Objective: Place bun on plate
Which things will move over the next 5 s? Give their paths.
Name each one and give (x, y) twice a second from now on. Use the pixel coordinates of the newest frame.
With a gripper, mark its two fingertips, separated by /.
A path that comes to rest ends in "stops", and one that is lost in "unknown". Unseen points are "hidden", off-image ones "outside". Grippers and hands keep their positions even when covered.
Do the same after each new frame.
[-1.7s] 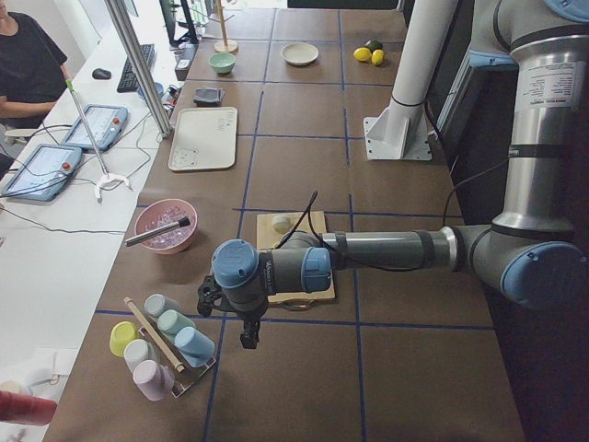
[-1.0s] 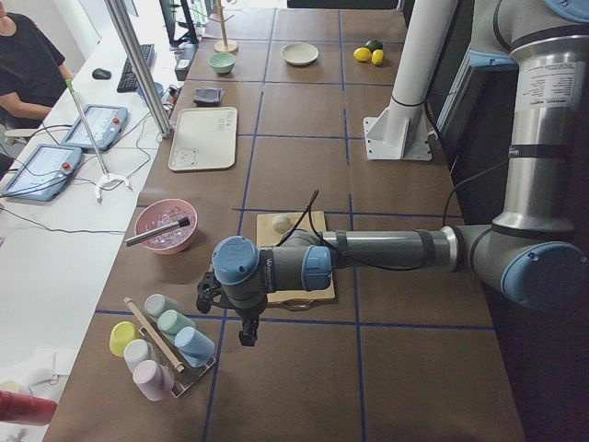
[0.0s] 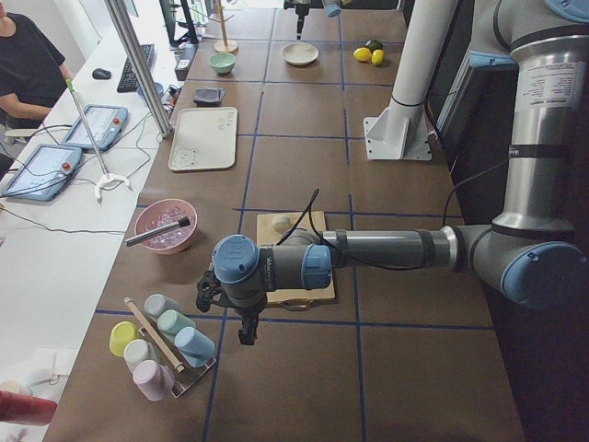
cream round plate: (300, 53) (300, 53) (300, 53) (300, 53) (299, 52) (296, 54) (283, 62) (271, 71) (278, 92) (285, 112) (290, 128)
robot's right gripper: (300, 41)/(301, 34) (302, 46)/(303, 39) (303, 48)/(304, 41) (303, 47)/(303, 46) (303, 45)/(303, 45) (296, 41)/(296, 41) (281, 46)/(281, 46) (279, 67)/(279, 67) (287, 96)/(287, 96) (296, 113)/(296, 112) (299, 117)/(299, 117)

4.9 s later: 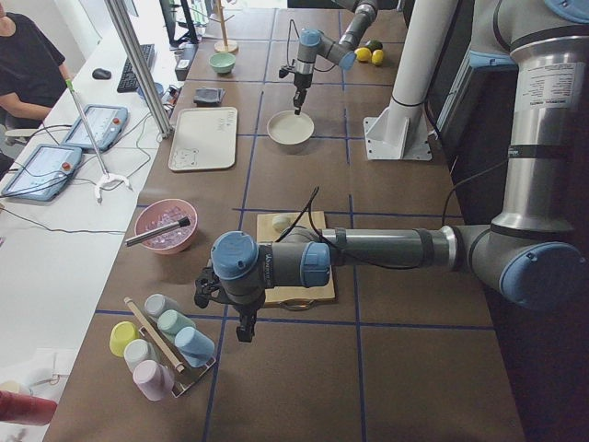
robot's left gripper: (251, 334)/(258, 299) (251, 334)/(258, 299) (247, 322)/(255, 288) (264, 270)/(269, 242) (285, 233)/(285, 209) (289, 227)/(289, 206) (281, 229)/(281, 209) (283, 234)/(284, 214) (285, 234)/(286, 215) (285, 231)/(285, 219) (284, 225)/(284, 219)
robot's right gripper: (298, 116)/(299, 116) (297, 118)/(299, 115) (289, 106)/(295, 99) (284, 85)/(288, 75) (278, 66)/(280, 55) (279, 43)/(279, 33) (282, 25)/(281, 16) (283, 22)/(282, 13) stops

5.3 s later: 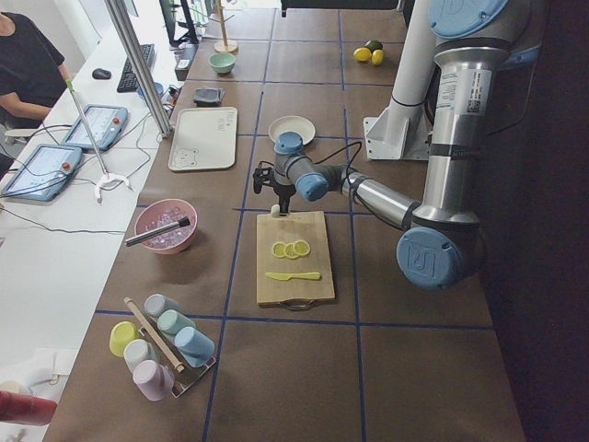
small white bun: (279, 211) (278, 177) (281, 147) (289, 126) (291, 125) (292, 127) (292, 130) (292, 131) (292, 132) (292, 132) hidden
robot's left gripper: (283, 217)/(284, 212) (278, 182)/(278, 178) (290, 144)/(289, 140) (293, 129)/(292, 126) (296, 128)/(296, 124) (294, 131)/(294, 128) (294, 134)/(293, 128) (294, 136)/(292, 124) (285, 130)/(284, 117) (281, 141)/(283, 126) (266, 175)/(274, 157)
robot's right gripper: (285, 18)/(284, 10) (292, 10)/(291, 2) (300, 2)/outside outside outside stops

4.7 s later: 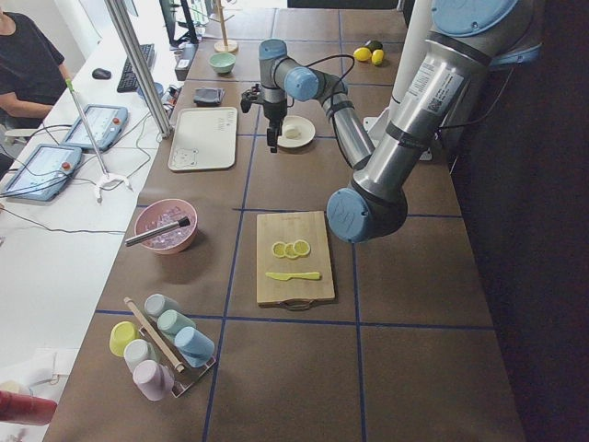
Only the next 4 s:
robot's left gripper: (275, 153)/(279, 137) (258, 197)/(268, 178) (247, 274)/(259, 247) (256, 333)/(263, 299) (254, 339)/(259, 304) (250, 338)/(256, 303) stops

